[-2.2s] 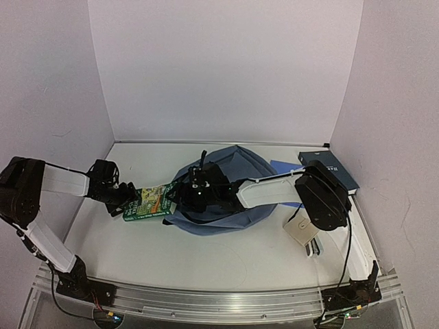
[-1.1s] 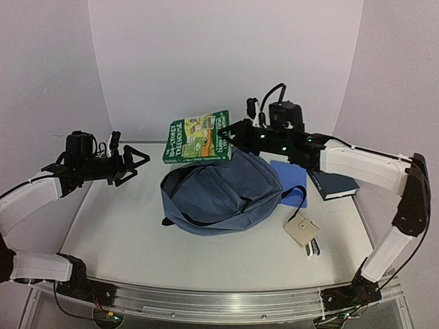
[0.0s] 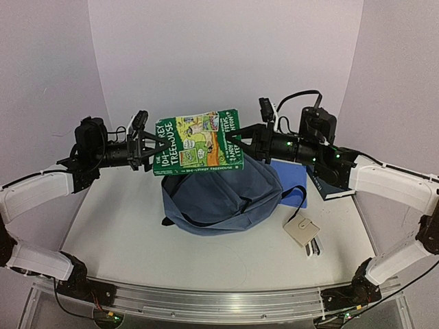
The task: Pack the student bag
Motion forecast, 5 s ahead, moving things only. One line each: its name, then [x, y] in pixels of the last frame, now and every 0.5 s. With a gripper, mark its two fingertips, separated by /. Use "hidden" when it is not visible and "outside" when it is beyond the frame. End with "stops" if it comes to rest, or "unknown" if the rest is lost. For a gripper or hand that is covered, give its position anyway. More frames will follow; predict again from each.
green paperback book: [198, 143] [181, 148] [162, 155] [143, 161] [142, 161] [141, 161] [147, 165] [164, 177] [180, 185] [199, 176] [199, 166]
blue-grey backpack: [222, 193] [222, 193] [222, 193] [222, 193] [222, 193] [222, 193] [221, 192] [220, 190] [219, 188] [219, 186] [217, 185]
robot's left gripper: [170, 155]/[170, 144] [171, 149]/[171, 147] [131, 159]/[133, 154] [125, 165]/[127, 160] [125, 168]/[127, 163] [124, 167]/[126, 163] [124, 165]/[126, 161] [137, 184]/[139, 179] [161, 187]/[164, 183] [188, 178]/[190, 174] [189, 166]/[191, 163]
robot's right gripper: [228, 136]/[229, 139] [227, 140]/[229, 143] [200, 185]/[223, 181] [189, 220]/[202, 212] [188, 222]/[197, 216] [192, 225]/[192, 225] [212, 182]/[212, 182] [231, 159]/[231, 159] [219, 158]/[219, 158] [206, 159]/[206, 159] [205, 156]/[205, 156]

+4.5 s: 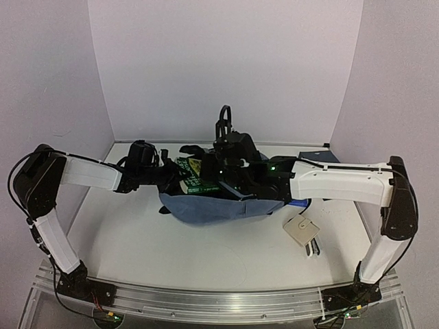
green paperback book: [199, 176] [199, 166] [209, 179] hidden [221, 191] hidden hidden hidden hidden hidden hidden
robot's left gripper: [188, 178]/[190, 174] [189, 166]/[191, 163] [198, 179]/[201, 176] [215, 177]/[218, 174] [195, 183]/[208, 176] [149, 178]/[167, 167] [134, 177]/[152, 163] [136, 179]/[154, 164] [133, 176]/[150, 161] [129, 177]/[146, 162] [127, 176]/[144, 161]
robot's right gripper: [206, 159]/[206, 159] [205, 156]/[205, 156] [203, 156]/[203, 156] [203, 156]/[204, 156] [213, 163]/[213, 163] [201, 177]/[226, 180] [261, 149]/[286, 161] [316, 176]/[328, 193] [331, 183]/[337, 197] [332, 188]/[334, 195] [333, 187]/[333, 188]

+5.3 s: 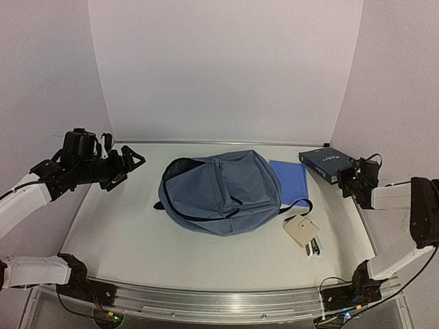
blue-grey backpack: [220, 193] [220, 193] [220, 193] [219, 192] [213, 188] [206, 182] stops
dark teal Humor book: [330, 164] [326, 160] [316, 153] [280, 149] [267, 168] [282, 180] [290, 181] [290, 181] [291, 179] [282, 156] [263, 140]
robot's left gripper: [126, 176]/[144, 160] [127, 176]/[145, 161] [131, 178]/[149, 163] [133, 176]/[150, 160] [137, 176]/[153, 160] [139, 178]/[155, 163] [139, 177]/[155, 161] [139, 176]/[155, 160] [139, 175]/[155, 159] [139, 172]/[155, 156] [175, 161]/[189, 146]
robot's right gripper: [338, 173]/[338, 173] [340, 161]/[340, 161] [332, 150]/[332, 150] [294, 126]/[294, 126] [281, 146]/[281, 146] [297, 181]/[308, 197] [291, 185]/[305, 204] [290, 184]/[294, 206] [290, 186]/[291, 199] [290, 175]/[289, 183] [269, 147]/[269, 156]

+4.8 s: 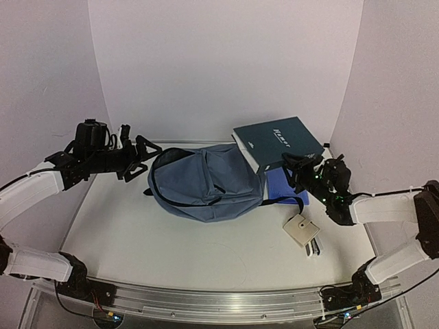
dark teal Humor book: [277, 143] [248, 136] [225, 130] [219, 131] [202, 136] [153, 128] [123, 132] [115, 136] [115, 142] [122, 153] [146, 173]
robot's left gripper: [147, 167]/[162, 151] [190, 151]/[201, 137] [192, 144]/[202, 129] [194, 137]/[198, 130] [180, 135]/[183, 131] [124, 122]/[126, 117] [101, 131]/[102, 126] [91, 134]/[92, 129] [87, 136]/[88, 130] [98, 155]/[99, 150] [116, 166]/[116, 161]
robot's right gripper: [284, 156]/[283, 165] [253, 141]/[252, 150] [234, 145]/[234, 154] [232, 142]/[231, 154] [248, 139]/[253, 160] [210, 159]/[232, 163] [164, 198]/[185, 187] [167, 197]/[178, 190] [188, 172]/[189, 171] [213, 148]/[214, 148] [204, 153]/[204, 153]

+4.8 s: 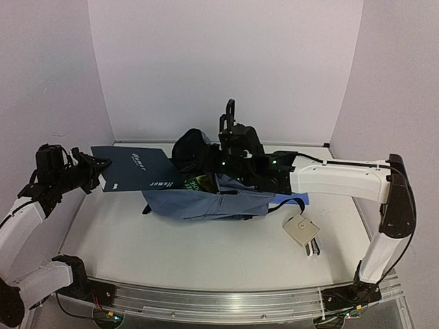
blue-grey backpack: [208, 182] [208, 183] [208, 184] [207, 184] [207, 184] [206, 185] [206, 185] [209, 186] [211, 191] stops
dark teal Humor book: [137, 169] [156, 177] [174, 180] [190, 181] [202, 178] [203, 181] [206, 182] [212, 182] hidden hidden hidden
robot's left gripper: [109, 166]/[110, 161] [129, 175]/[129, 170] [146, 174]/[146, 169] [164, 177]/[165, 173] [181, 178]/[184, 171] [168, 192]/[182, 180] [175, 194]/[184, 186] [188, 189]/[198, 182] [135, 186]/[152, 173] [125, 189]/[145, 174] [132, 193]/[149, 180]
robot's right gripper: [207, 152]/[207, 152] [204, 153]/[204, 153] [201, 152]/[202, 152] [201, 151]/[201, 151] [197, 153]/[197, 153] [197, 155]/[198, 155] [197, 155]/[198, 155] [196, 160]/[197, 161] [201, 161]/[230, 166] [284, 154]/[303, 164] [297, 167]/[309, 175]

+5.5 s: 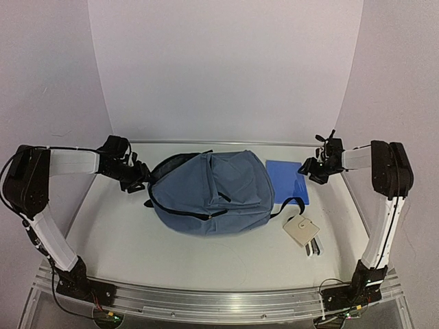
blue-grey backpack: [212, 193] [201, 192] [191, 194] [185, 195] stops
blue plastic folder: [287, 182] [283, 182] [277, 183] [268, 185] [256, 187] [246, 187] [237, 182] [227, 178] [214, 183] [204, 190] [202, 191]
robot's left gripper: [145, 187]/[155, 180] [133, 186]/[133, 185] [122, 187]/[122, 186] [124, 189]/[124, 188] [127, 190]/[127, 190] [121, 191]/[129, 182] [104, 161]/[122, 148] [154, 134]/[168, 132] [185, 153]/[192, 153] [190, 164]/[190, 163] [178, 157]/[180, 157]
robot's right gripper: [300, 171]/[310, 177] [295, 171]/[301, 175] [291, 170]/[295, 173] [286, 174]/[287, 175] [265, 178]/[266, 179] [266, 174]/[266, 174] [284, 123]/[284, 123] [245, 148]/[245, 148] [222, 158]/[222, 158] [217, 167]/[217, 167] [214, 160]/[228, 158]

